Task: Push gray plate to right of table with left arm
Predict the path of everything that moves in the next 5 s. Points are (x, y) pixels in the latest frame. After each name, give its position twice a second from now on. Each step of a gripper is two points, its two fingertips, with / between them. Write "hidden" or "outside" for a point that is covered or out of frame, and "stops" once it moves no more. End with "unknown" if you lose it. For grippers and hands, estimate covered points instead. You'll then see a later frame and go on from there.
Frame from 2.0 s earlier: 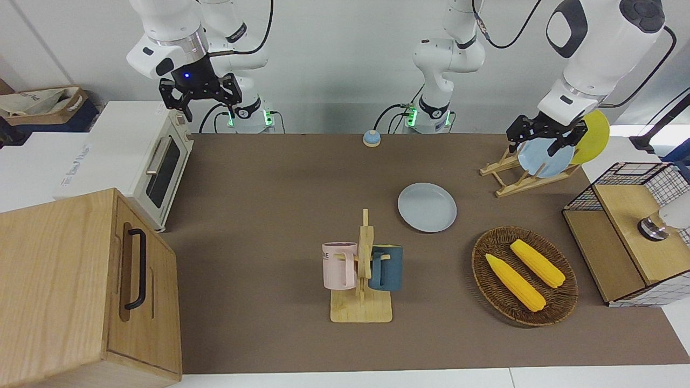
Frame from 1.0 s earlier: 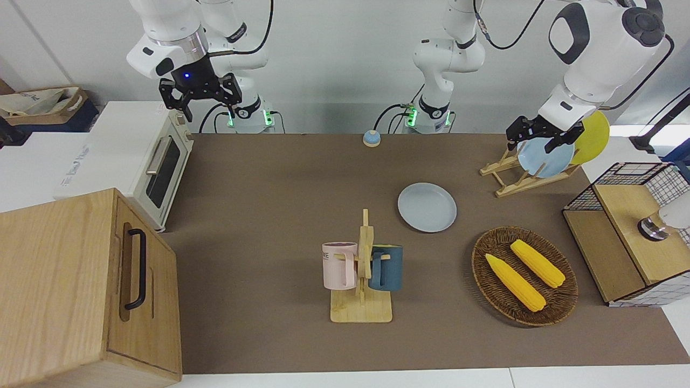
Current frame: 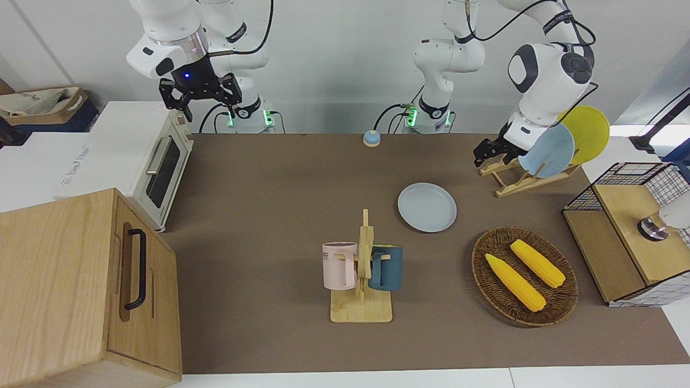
gray plate: (427, 207) (427, 207) (427, 207) (427, 207) (426, 207) (420, 205) (418, 205) (406, 204) (384, 200) (367, 197) (354, 195)
robot's left gripper: (478, 164)/(504, 162) (450, 182)/(474, 176) (444, 188)/(467, 182) (433, 197)/(455, 190) (435, 198)/(452, 193) (442, 197)/(443, 197) (442, 197)/(443, 197) (428, 195)/(428, 195) (404, 190)/(404, 189) (385, 185)/(386, 185) (370, 183)/(371, 183)

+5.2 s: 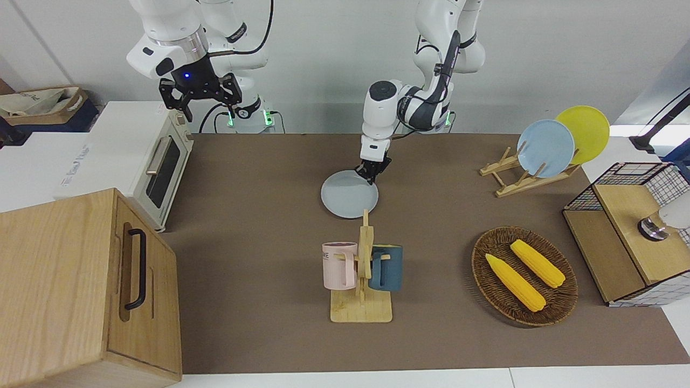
gray plate: (349, 194) (332, 193) (323, 192) (310, 191) (295, 190) (288, 189) (286, 189) stops
robot's left gripper: (365, 183)/(365, 182) (353, 182)/(353, 182) (339, 180)/(339, 180) (327, 179)/(328, 178) (316, 179)/(316, 178) (310, 178)/(310, 178) (301, 182)/(318, 174) (308, 185)/(330, 174) (332, 168)/(359, 156) (404, 147)/(436, 138) (491, 150)/(524, 143)

